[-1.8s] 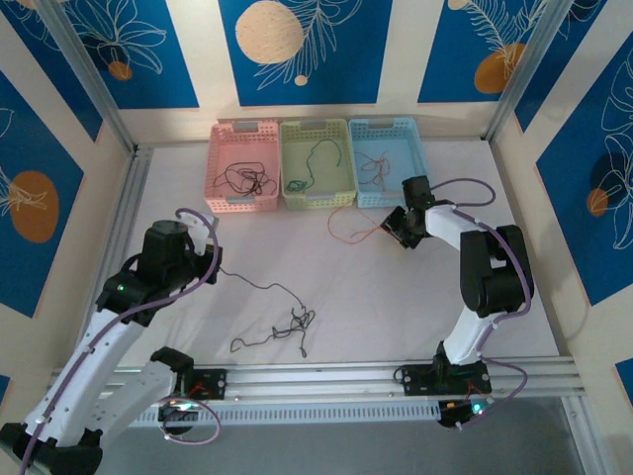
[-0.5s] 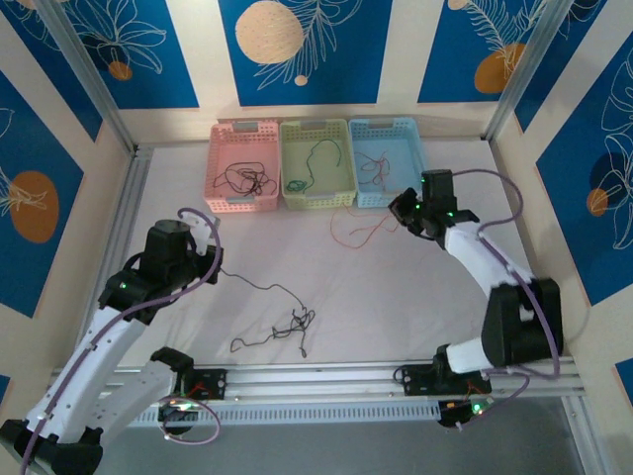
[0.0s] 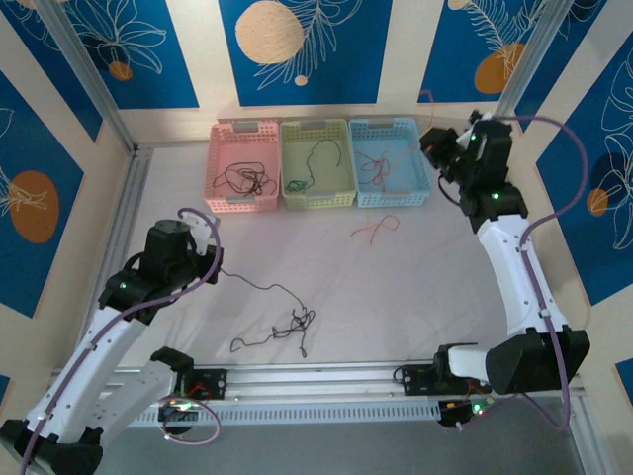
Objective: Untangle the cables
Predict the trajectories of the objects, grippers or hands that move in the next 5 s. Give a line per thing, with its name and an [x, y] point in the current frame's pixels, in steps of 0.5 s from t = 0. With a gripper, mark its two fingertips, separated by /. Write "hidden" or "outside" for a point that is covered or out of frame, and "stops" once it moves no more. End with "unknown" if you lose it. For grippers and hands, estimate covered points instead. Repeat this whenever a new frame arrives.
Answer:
red cable: [376, 224] [386, 238] [389, 242] [389, 243] [387, 247] [383, 252] [382, 268] [382, 278] [383, 279] [383, 278] [379, 273]
robot's right gripper: [424, 135]/[425, 135] [405, 194]/[406, 194] [399, 223]/[402, 225] [394, 219]/[404, 224] [397, 223]/[399, 224] [394, 232]/[395, 232] [384, 261]/[393, 264] [373, 271]/[391, 271] [367, 274]/[400, 265] [371, 267]/[400, 263] [380, 263]/[380, 263]

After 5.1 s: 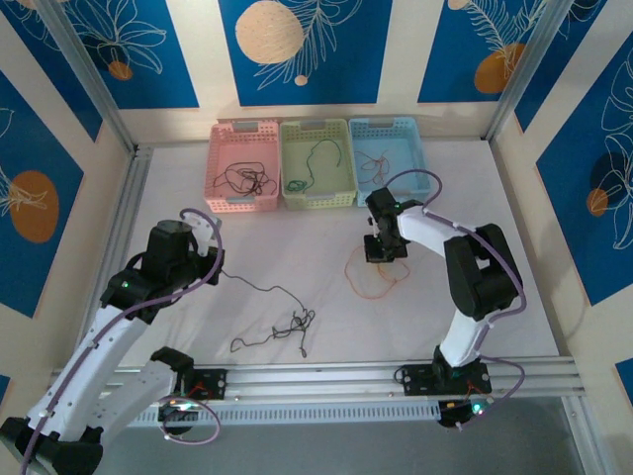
red cable: [376, 270] [381, 218] [390, 166] [388, 171] stops
curly black cable: [300, 322] [300, 322] [300, 322] [300, 322] [300, 322] [300, 322] [300, 322] [300, 322] [303, 320] [324, 284] [309, 276]
long black cable: [276, 301] [276, 301] [276, 301] [276, 301] [276, 301] [276, 301] [276, 301] [276, 301] [277, 299] [280, 273] [268, 267]
robot's left gripper: [220, 251]/[221, 251] [220, 251]/[221, 251] [220, 251]/[221, 251] [220, 251]/[221, 251] [220, 251]/[221, 251] [220, 251]/[221, 251] [220, 251]/[221, 251] [220, 251]/[221, 251] [220, 251]/[221, 251] [206, 247]/[207, 247] [183, 244]/[184, 244]
robot's right gripper: [377, 260]/[378, 260] [387, 193]/[388, 193] [396, 128]/[396, 128] [385, 146]/[395, 152] [377, 176]/[393, 183] [325, 298]/[337, 292] [304, 326]/[315, 313] [305, 323]/[310, 316] [311, 315]/[311, 315] [328, 296]/[329, 296] [384, 264]/[385, 264]

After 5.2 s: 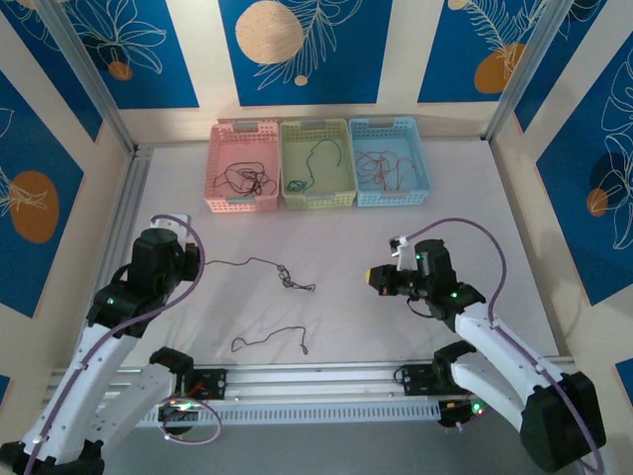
short black cable: [271, 338] [271, 338] [271, 338] [271, 338] [271, 338] [271, 338] [271, 338] [270, 336] [270, 338] [271, 331] [277, 220]
curly black cable: [294, 280] [299, 284] [301, 286] [301, 286] [301, 284] [308, 316] [306, 307] [301, 285] stops
long black cable: [259, 269] [266, 272] [266, 274] [265, 272] [264, 268] [274, 289] [271, 282] [263, 267] stops
robot's left gripper: [187, 244]/[188, 244] [197, 246]/[198, 247] [199, 247]/[200, 247] [200, 247]/[200, 247] [199, 236]/[200, 236] [218, 241]/[219, 241] [200, 239]/[201, 239] [192, 239]/[193, 239] stops
robot's right gripper: [368, 273]/[368, 273] [326, 282]/[338, 279] [297, 300]/[309, 288] [316, 298]/[317, 297] [315, 302]/[318, 293] [311, 312]/[318, 293] [299, 321]/[305, 301] [296, 336]/[297, 315] [275, 337]/[271, 320] [278, 323]/[278, 322] [288, 211]/[288, 211]

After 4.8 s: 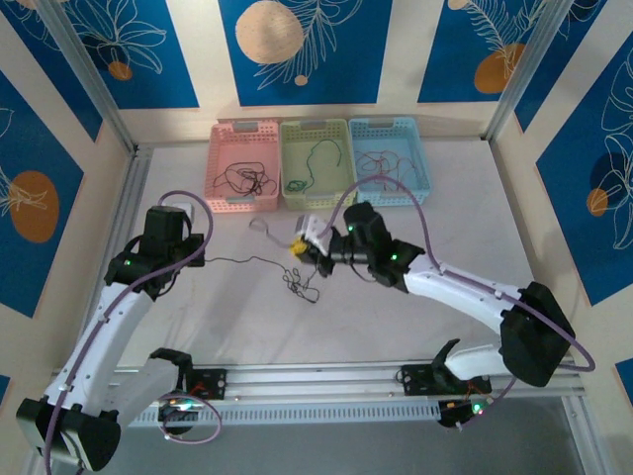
short black cable: [282, 243] [269, 184] [250, 175] stops
robot's right gripper: [290, 251]/[290, 250] [273, 186]/[273, 186] [255, 177]/[255, 177] [244, 157]/[248, 155] [248, 160]/[262, 154] [295, 207]/[307, 198] [297, 283]/[307, 278] [300, 303]/[309, 299] [301, 300]/[312, 295] [300, 288]/[311, 283] [303, 290]/[312, 286]

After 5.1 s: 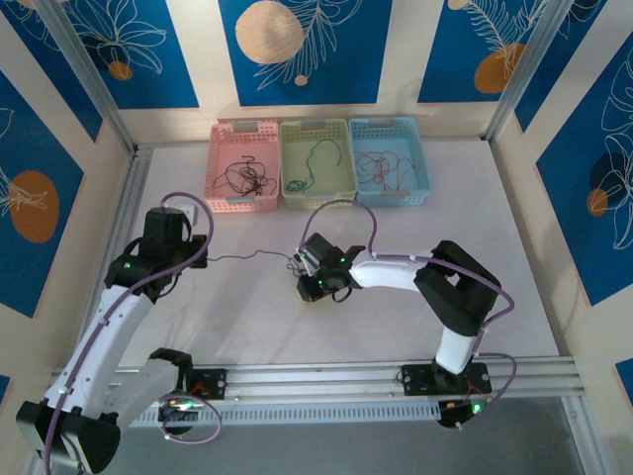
curly black cable: [302, 275] [321, 278] [400, 237] [367, 237] [288, 182] [254, 160] [251, 176] stops
long black cable: [263, 261] [269, 266] [242, 258] [252, 256] [253, 258] [252, 265] [252, 253] [243, 208] [234, 158] [242, 149] [248, 154]
robot's left gripper: [196, 243]/[197, 243] [186, 241]/[187, 241] [160, 240]/[161, 240] [169, 239]/[170, 239] [173, 238]/[173, 237] [174, 238]/[175, 238] [175, 238]/[176, 238] [151, 185]/[152, 185] [143, 140]/[144, 139] [197, 110]/[198, 110] [238, 144]/[238, 144]
robot's right gripper: [305, 291]/[311, 288] [324, 300]/[324, 300] [393, 252]/[394, 252] [368, 265]/[368, 265] [285, 188]/[286, 187] [248, 162]/[255, 163] [268, 171]/[279, 171] [340, 254]/[351, 250] [359, 280]/[369, 276] [359, 285]/[368, 281] [358, 287]/[367, 283]

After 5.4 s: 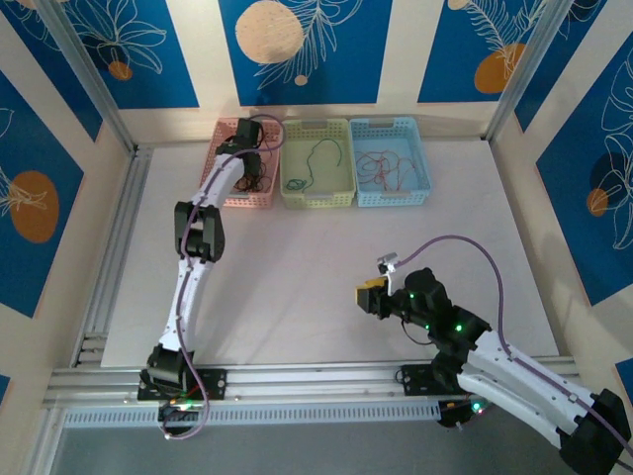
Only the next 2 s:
robot's left gripper: [242, 162]/[247, 163] [210, 120]/[238, 124] [173, 205]/[212, 200] [173, 247]/[211, 245] [192, 238]/[227, 243]
robot's right gripper: [356, 289]/[365, 284] [357, 288]/[367, 282] [368, 276]/[388, 270] [416, 239]/[437, 243] [407, 233]/[428, 232]

